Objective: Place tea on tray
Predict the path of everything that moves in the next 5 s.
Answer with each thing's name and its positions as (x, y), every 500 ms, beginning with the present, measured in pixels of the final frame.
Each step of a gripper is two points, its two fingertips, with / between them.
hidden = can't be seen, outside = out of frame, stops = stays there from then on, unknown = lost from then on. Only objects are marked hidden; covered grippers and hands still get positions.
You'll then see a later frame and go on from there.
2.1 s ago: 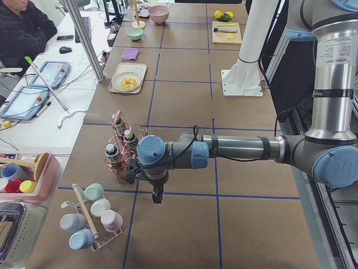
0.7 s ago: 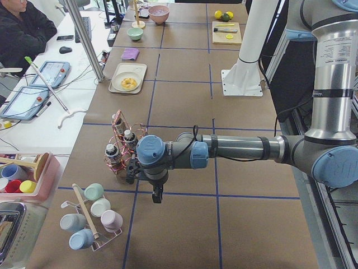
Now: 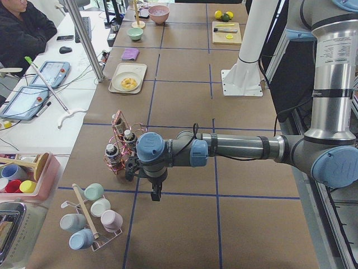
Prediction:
robot's left gripper: (159, 196)/(162, 175) (152, 184)/(157, 164) (147, 158)/(152, 140) (142, 141)/(146, 124) (133, 135)/(137, 120) (130, 138)/(134, 123) (127, 140)/(131, 125) stops

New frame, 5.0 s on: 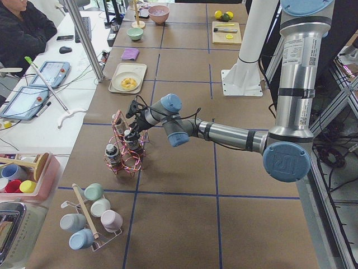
tea bottle with white cap: (132, 142) (132, 142) (132, 142) (132, 142) (131, 142) (130, 139) (132, 133) (139, 120) (148, 106) (162, 91) (171, 80)
robot's left gripper: (127, 138)/(130, 127) (126, 138)/(129, 128) (125, 137)/(128, 128) (125, 138)/(128, 129) (123, 135)/(124, 130) (121, 132)/(123, 127) (119, 128)/(120, 122) (122, 114)/(124, 109) (136, 92)/(137, 86) (151, 78)/(152, 73) (164, 65)/(165, 62)

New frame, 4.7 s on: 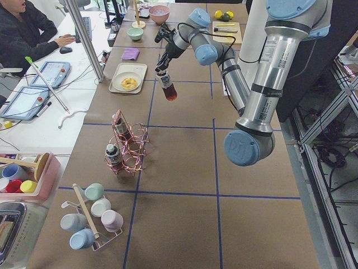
tea bottle with white cap: (167, 86) (174, 77) (175, 74) (174, 72) (174, 69) (174, 67) (173, 68) (173, 69) stops
robot's left gripper: (156, 72)/(158, 68) (166, 64)/(167, 60) (164, 59)/(165, 56) (166, 59)/(167, 56) (169, 59)/(170, 56) (170, 57)/(171, 54) (168, 60)/(170, 57) (168, 61)/(169, 58) (168, 61)/(171, 53) (170, 55)/(173, 45) (169, 60)/(173, 50)

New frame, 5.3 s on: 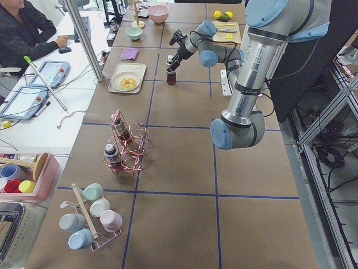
robot's left gripper: (168, 72)/(173, 63) (164, 98)/(170, 89) (162, 129)/(168, 118) (156, 168)/(165, 153) (155, 181)/(165, 165) (155, 185)/(166, 168) stops
robot's right gripper: outside outside (159, 10)/(160, 8) (163, 29)/(165, 25) (172, 45)/(173, 38) (171, 55)/(172, 47) (171, 57)/(172, 49) (170, 60)/(171, 52) (170, 62)/(171, 55) (170, 62)/(170, 57) (169, 61)/(170, 58)

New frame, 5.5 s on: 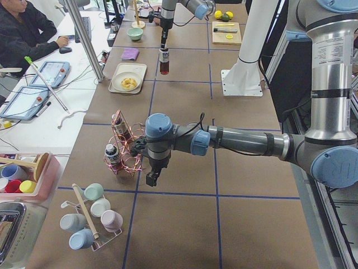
tea bottle with white cap: (164, 61) (147, 50) (139, 51) (134, 54) (130, 56) stops
robot's left gripper: (154, 184)/(164, 168) (154, 183)/(164, 167) (153, 182)/(163, 166) (151, 181)/(162, 164) (150, 181)/(161, 164) (150, 181)/(161, 165) (150, 181)/(161, 165) (150, 181)/(160, 164) (150, 182)/(161, 166) (155, 193)/(164, 175) (161, 198)/(167, 177)
robot's right gripper: (162, 48)/(163, 45) (144, 36)/(145, 34) (131, 39)/(132, 37) (127, 43)/(128, 40) (126, 45)/(127, 42) (127, 47)/(128, 44) (127, 47)/(128, 44) (126, 47)/(128, 40) (135, 36)/(137, 30) (155, 20)/(154, 14) (164, 3)/outside

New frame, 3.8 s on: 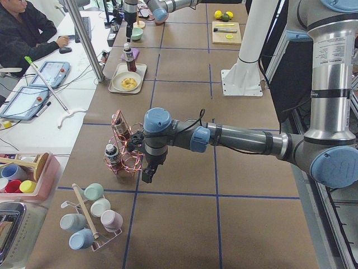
robot's left gripper: (150, 181)/(160, 165) (153, 187)/(163, 170) (160, 198)/(166, 178) (162, 198)/(166, 176) stops
robot's right gripper: (129, 42)/(131, 35) (150, 25)/(150, 19) (161, 8)/(159, 3) outside outside outside (182, 0)/outside (179, 0)/outside outside stops

